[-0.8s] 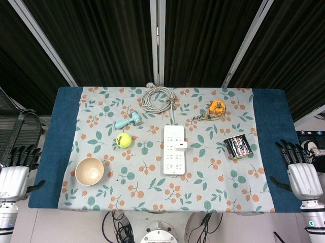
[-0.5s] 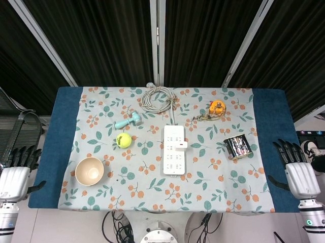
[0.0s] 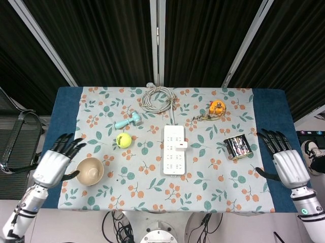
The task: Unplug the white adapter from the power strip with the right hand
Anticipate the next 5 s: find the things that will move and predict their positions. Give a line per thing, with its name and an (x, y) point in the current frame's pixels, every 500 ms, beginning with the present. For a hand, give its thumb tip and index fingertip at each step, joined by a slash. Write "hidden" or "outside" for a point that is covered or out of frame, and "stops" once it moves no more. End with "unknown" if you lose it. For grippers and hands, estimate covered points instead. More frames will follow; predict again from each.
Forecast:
white adapter: (181, 146) (181, 146) (181, 146) (181, 146) (181, 146) (181, 146) (180, 146) (182, 146) (186, 145) (191, 143) (198, 149)
left robot hand: (79, 172)/(86, 144) (127, 182)/(142, 162) (158, 186)/(176, 172) (160, 184)/(178, 170) (160, 183)/(178, 169) (160, 183)/(177, 169) (160, 184)/(176, 169) (160, 183)/(177, 169) (161, 183)/(177, 169) (159, 182)/(175, 168) (148, 170)/(163, 153)
right robot hand: (255, 168)/(256, 133) (223, 158)/(215, 127) (198, 152)/(184, 126) (187, 154)/(173, 132) (184, 154)/(171, 137) (181, 153)/(172, 140) (180, 151)/(172, 143) (180, 151)/(174, 143) (184, 151)/(178, 143) (191, 147)/(186, 139) (198, 152)/(194, 144)

